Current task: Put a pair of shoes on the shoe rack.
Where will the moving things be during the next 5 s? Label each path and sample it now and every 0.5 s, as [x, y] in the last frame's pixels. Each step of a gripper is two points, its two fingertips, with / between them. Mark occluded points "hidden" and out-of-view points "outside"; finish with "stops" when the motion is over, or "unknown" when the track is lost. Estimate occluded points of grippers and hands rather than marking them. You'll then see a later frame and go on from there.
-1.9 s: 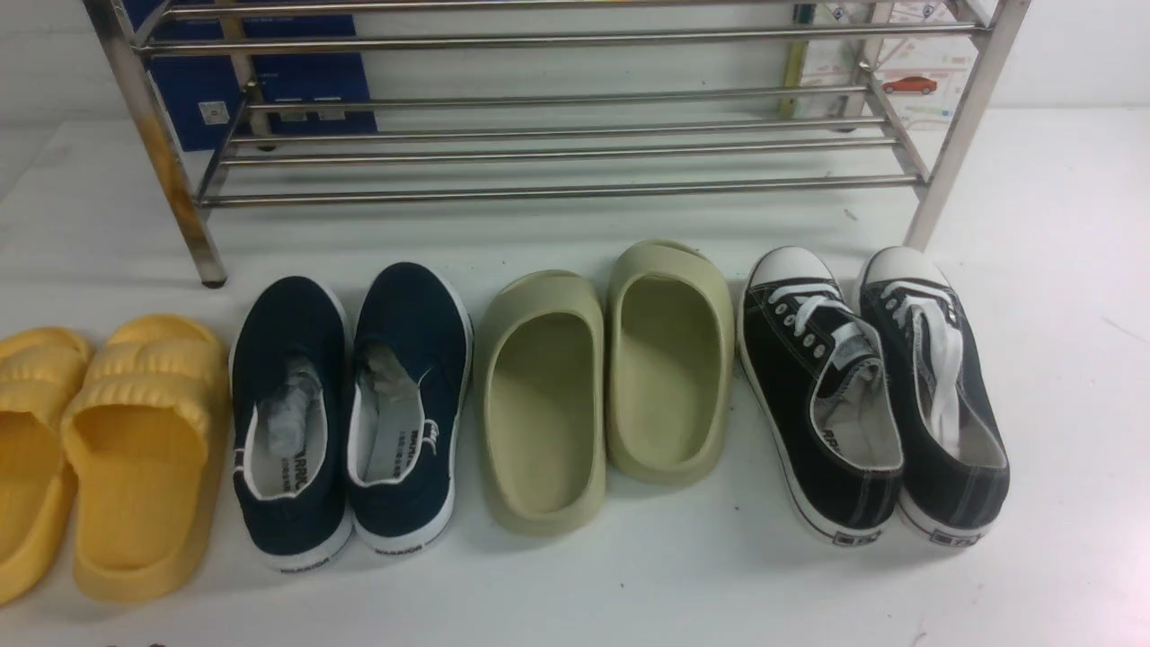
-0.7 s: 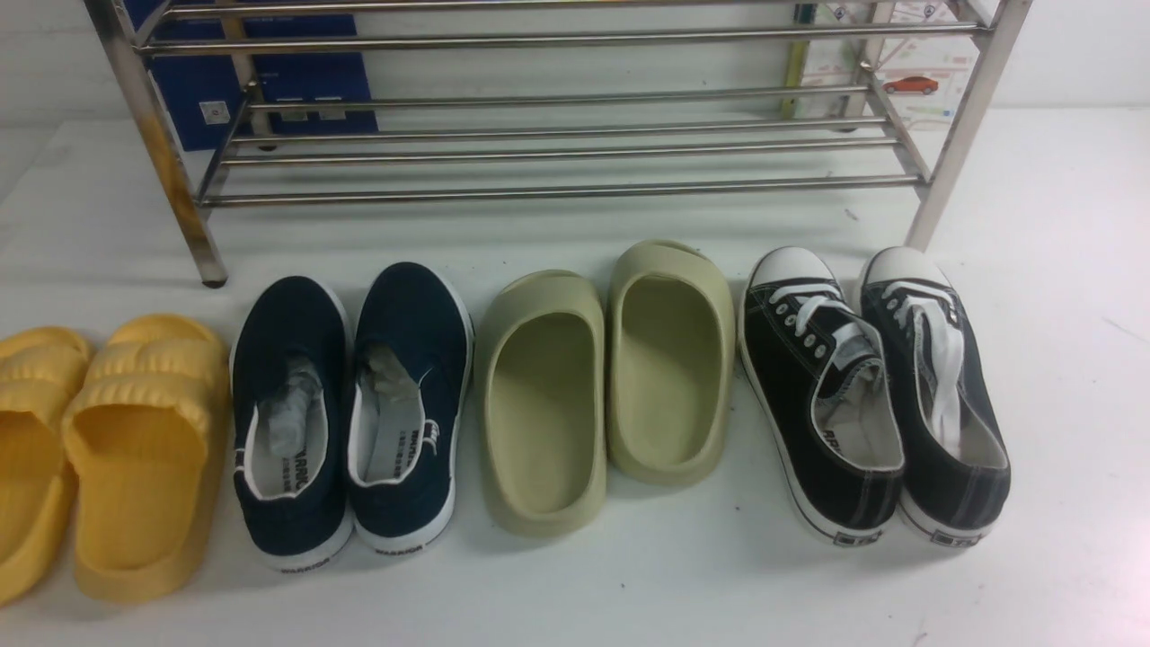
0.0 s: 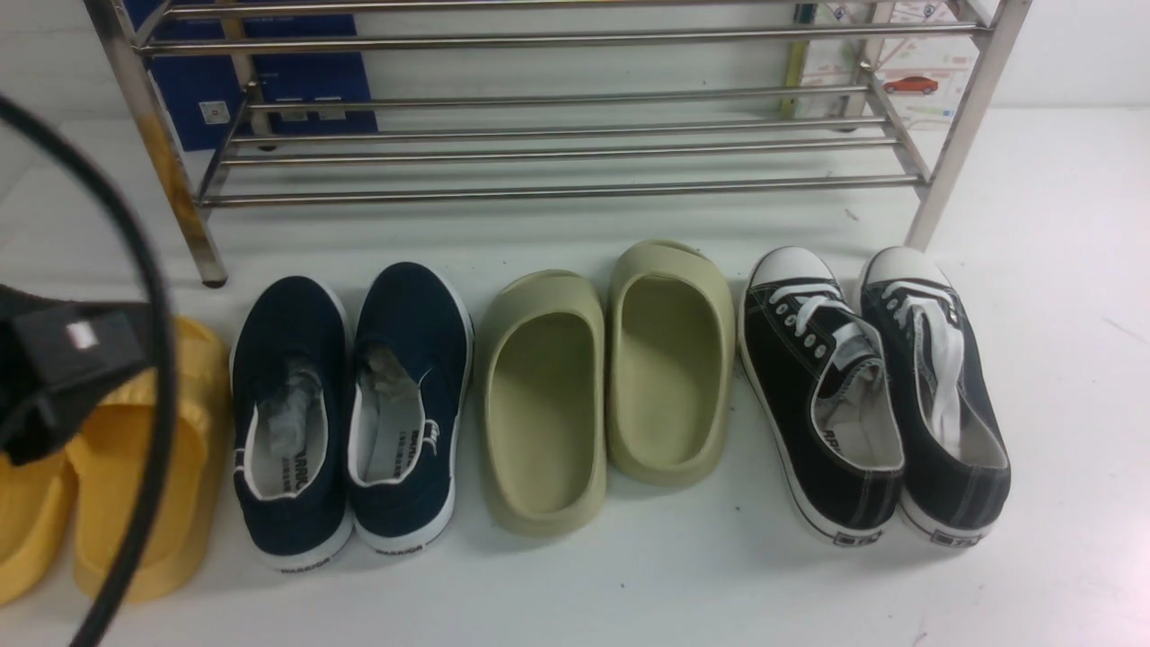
navy slip-on shoe: [291, 421] [291, 421] [293, 421] [295, 373] [305, 270] [311, 188] [305, 187] [300, 187] [300, 192] [296, 190] [289, 189]
robot's left gripper: [106, 353]/[152, 334] [176, 435]/[226, 412] [237, 507]/[291, 486] [212, 418]/[216, 416] [208, 322]/[212, 321] [262, 232]/[265, 231] [242, 212]/[263, 208] [170, 189]/[231, 177] [199, 337]/[201, 336] [192, 278]/[259, 258] [237, 277]/[237, 277]

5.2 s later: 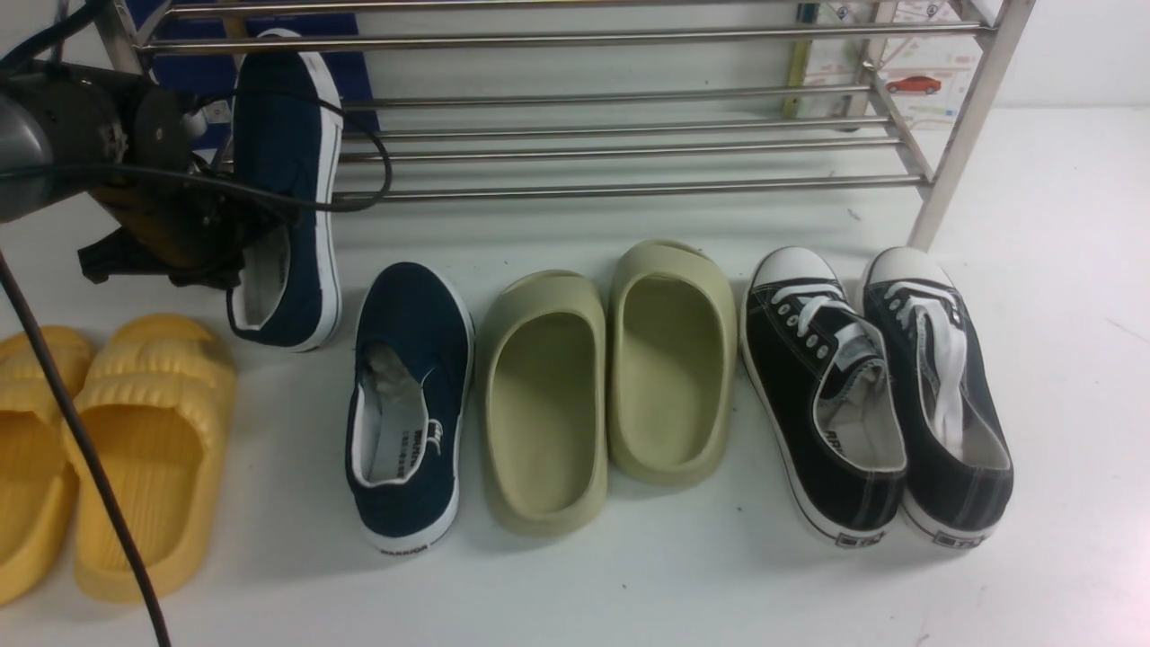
navy slip-on shoe: [286, 189] [296, 196] [296, 198] [311, 190] [318, 142] [327, 133] [332, 156] [334, 153] stops
robot's left gripper: [237, 277]/[237, 276] [215, 273]/[253, 262] [241, 311]/[290, 298] [253, 276]/[255, 275] [265, 211]/[267, 210] [276, 192]/[289, 188] [247, 174]/[292, 160] [323, 262]/[323, 262] [327, 223]/[327, 223] [320, 221]/[332, 217] [278, 328]/[337, 307]

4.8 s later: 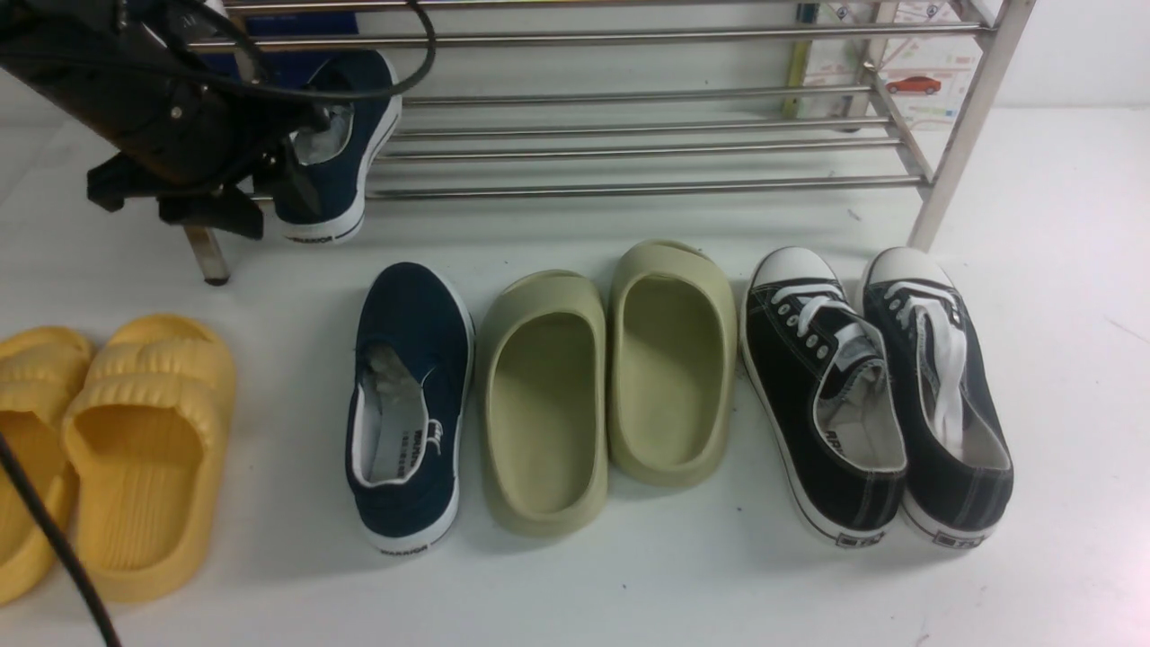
navy slip-on shoe: [408, 406] [408, 406] [401, 351] [424, 278] [464, 201] [429, 162] [437, 165] [437, 165] [437, 165] [437, 164] [434, 151]
robot's left gripper: [271, 228]/[322, 210] [326, 467]/[386, 449] [367, 458]/[367, 458] [363, 369]/[363, 369] [425, 260]/[425, 260] [400, 211]/[401, 211] [397, 219]/[408, 215] [367, 180]/[417, 163] [415, 246]/[415, 246] [434, 270]/[434, 270] [408, 208]/[408, 207]

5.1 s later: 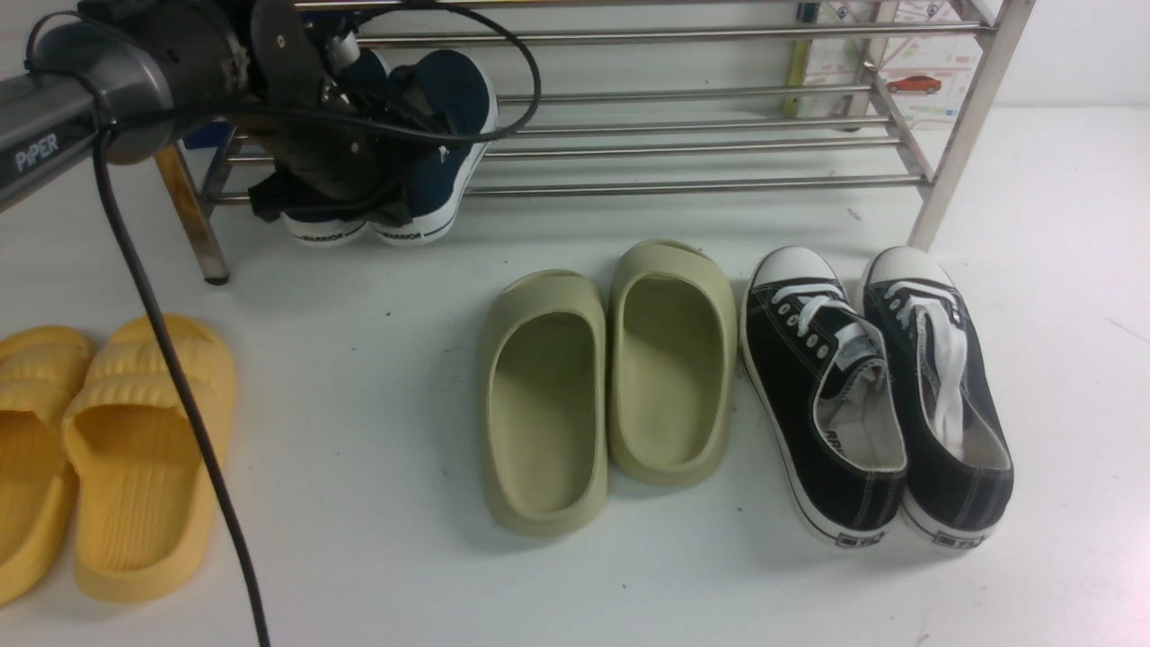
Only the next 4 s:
robot's left gripper: [409, 212]/[409, 212] [392, 207]/[426, 193] [101, 67]/[148, 53] outside outside [73, 590]/[73, 590] outside outside outside

